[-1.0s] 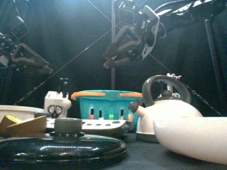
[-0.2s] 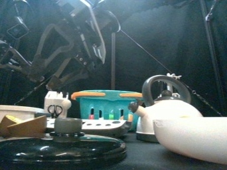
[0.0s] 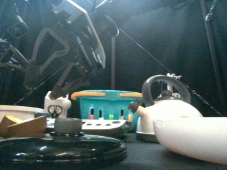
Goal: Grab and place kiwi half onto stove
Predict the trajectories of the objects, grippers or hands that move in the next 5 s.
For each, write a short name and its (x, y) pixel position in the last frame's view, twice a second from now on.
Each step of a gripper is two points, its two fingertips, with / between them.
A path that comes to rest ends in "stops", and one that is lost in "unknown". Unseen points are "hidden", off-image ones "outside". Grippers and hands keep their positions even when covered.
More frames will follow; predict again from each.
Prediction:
kiwi half: (28, 128) (28, 128) (28, 128) (28, 128) (29, 127) (46, 123) (73, 117) (99, 110) (110, 109) (112, 110) (112, 111)
right gripper: (27, 88)/(51, 98) (20, 108)/(47, 113) (9, 119)/(40, 119) (4, 124)/(38, 121) (8, 128)/(38, 122) (31, 125)/(53, 119) (62, 118)/(77, 113) (94, 111)/(100, 107) (106, 110)/(111, 106) (106, 112)/(113, 107) (106, 113)/(115, 108)

